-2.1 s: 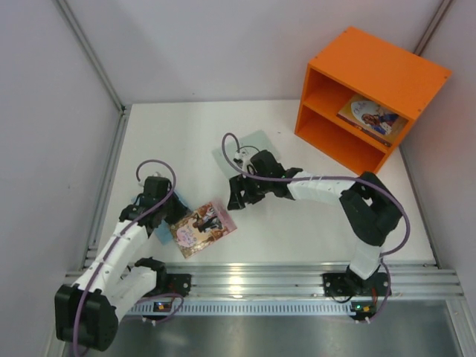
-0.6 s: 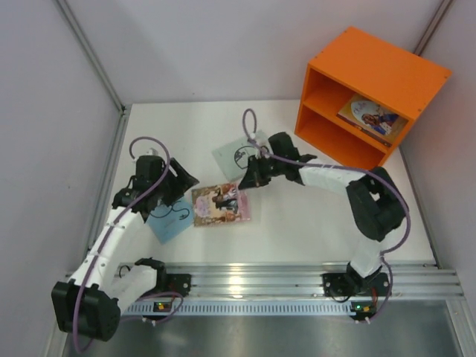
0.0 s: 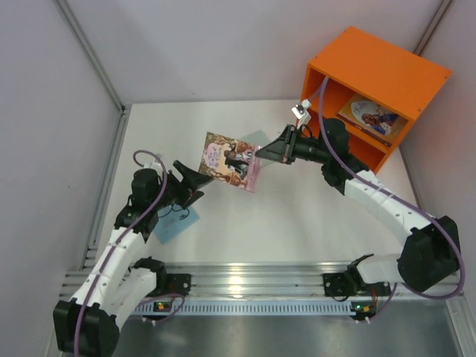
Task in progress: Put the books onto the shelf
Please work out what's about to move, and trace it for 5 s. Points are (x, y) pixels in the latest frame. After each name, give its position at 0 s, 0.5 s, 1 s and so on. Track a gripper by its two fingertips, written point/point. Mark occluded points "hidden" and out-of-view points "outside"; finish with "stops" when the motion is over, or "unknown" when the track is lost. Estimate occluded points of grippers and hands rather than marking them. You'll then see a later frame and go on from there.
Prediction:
pink illustrated book: (231, 161) (229, 172) (233, 173) (233, 170) (244, 169) (308, 123) (345, 104) (349, 115) (348, 119) (351, 120) (360, 120)
robot's left gripper: (203, 192)/(212, 177) (208, 170)/(208, 169) (214, 167)/(215, 166) (214, 165)/(214, 165) (209, 169)/(216, 157) (194, 141)/(203, 127) (197, 157)/(206, 145) (196, 162)/(205, 150) stops
robot's right gripper: (256, 153)/(256, 153) (256, 161)/(259, 163) (237, 177)/(252, 164) (228, 193)/(233, 182) (246, 174)/(246, 174) (313, 126)/(313, 126) (346, 107)/(346, 107) (347, 124)/(347, 124) (342, 130)/(342, 130) (352, 128)/(352, 128) (362, 129)/(364, 127)

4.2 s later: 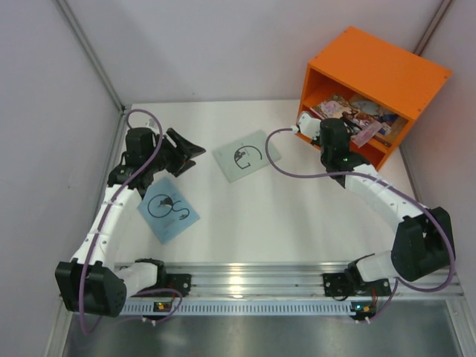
pink illustrated book: (347, 120) (355, 120) (363, 120) (371, 120) stops
robot's right gripper: (342, 130)/(342, 130) (359, 128)/(359, 128) (361, 132)/(366, 126) (363, 132)/(365, 130) (369, 132)/(373, 129) (365, 131)/(370, 127) (365, 131)/(368, 128) (369, 130)/(371, 128) (372, 130)/(374, 128) (366, 130)/(371, 126) (355, 121)/(360, 117)

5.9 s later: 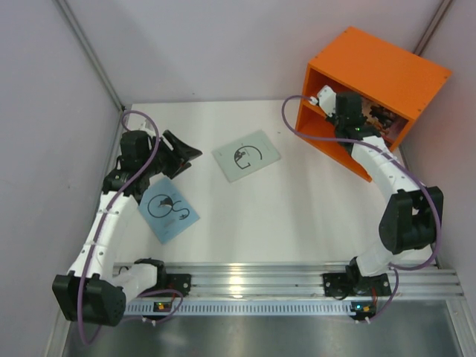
blue book: (167, 210) (167, 210) (167, 210) (167, 210) (167, 210) (168, 210) (186, 211) (209, 212) (222, 213) (237, 219) (248, 224)
robot's left gripper: (190, 163)/(199, 152) (187, 163)/(198, 153) (173, 167)/(185, 157) (172, 177)/(184, 167) (161, 165)/(168, 157) (144, 207)/(145, 204) (186, 208)/(186, 208) (213, 206)/(218, 202) (181, 206)/(187, 202) (214, 200)/(217, 198) (202, 200)/(205, 199)
robot's right gripper: (354, 121)/(357, 117) (326, 122)/(336, 112) (262, 140)/(288, 134) (248, 158)/(269, 162) (229, 166)/(249, 171) (199, 209)/(213, 207) (229, 214)/(245, 211) (260, 219)/(278, 221) (244, 203)/(264, 206) (254, 199)/(272, 194) (260, 215)/(276, 208)

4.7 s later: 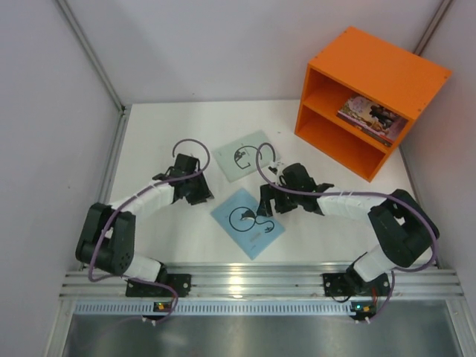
blue book: (248, 223) (248, 224) (249, 226) (249, 227) (249, 226) (252, 226) (262, 211) (264, 210) (263, 211) (260, 192) (258, 191)
robot's left gripper: (206, 200)/(213, 197) (205, 225)/(205, 225) (217, 223)/(217, 223) (222, 221)/(222, 221) (226, 224)/(226, 224) (226, 223)/(226, 223) (215, 198)/(232, 192) (232, 195)/(243, 193) (242, 194)/(243, 192) (241, 182)/(242, 179) (238, 181)/(240, 179)
robot's right gripper: (257, 213)/(274, 208) (262, 216)/(275, 209) (249, 217)/(262, 210) (255, 216)/(263, 214) (243, 209)/(250, 208) (252, 213)/(253, 213) (263, 197)/(264, 197) (264, 192)/(264, 192) (271, 184)/(286, 182) (244, 210)/(258, 196) (252, 195)/(252, 194)

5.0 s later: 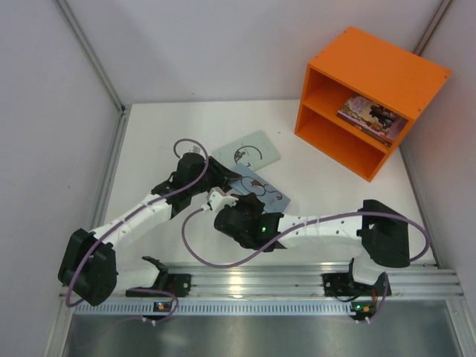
blue book: (257, 191) (289, 165) (314, 147) (327, 145) (333, 146) (339, 148) (344, 149) (348, 150) (351, 150) stops
robot's left gripper: (236, 183)/(240, 177) (188, 160)/(199, 143) (190, 204)/(202, 193) (186, 214)/(199, 206) (185, 216)/(199, 210) (184, 219)/(198, 213) stops
robot's right gripper: (252, 194)/(252, 193) (282, 176)/(282, 176) (308, 145)/(309, 145) (318, 148)/(318, 147) (331, 161)/(333, 156) (336, 160)/(338, 156) (341, 166)/(344, 160) (341, 168)/(343, 165) (348, 165)/(350, 163) (350, 166)/(353, 162) (351, 169)/(354, 166)

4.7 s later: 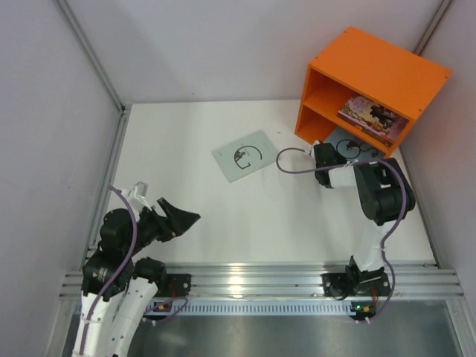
pale green book: (246, 155) (246, 155) (246, 155) (246, 155) (246, 155) (246, 155) (246, 155) (246, 155) (246, 156) (245, 158) (238, 165)
robot's left gripper: (184, 220)/(198, 214) (184, 219)/(197, 213) (184, 219)/(197, 213) (184, 218)/(197, 213) (183, 218)/(197, 213) (183, 218)/(196, 212) (184, 214)/(198, 208) (186, 198)/(202, 189) (190, 187)/(205, 177) (188, 181)/(197, 174) (189, 188)/(191, 186)
robot's right gripper: (350, 169)/(354, 165) (351, 169)/(354, 167) (353, 168)/(354, 167) (355, 166)/(356, 165) (356, 165)/(358, 163) (356, 166)/(361, 162) (324, 157)/(334, 151) (259, 154)/(279, 156) (254, 140)/(274, 140) (256, 150)/(269, 149) (230, 206)/(245, 200)

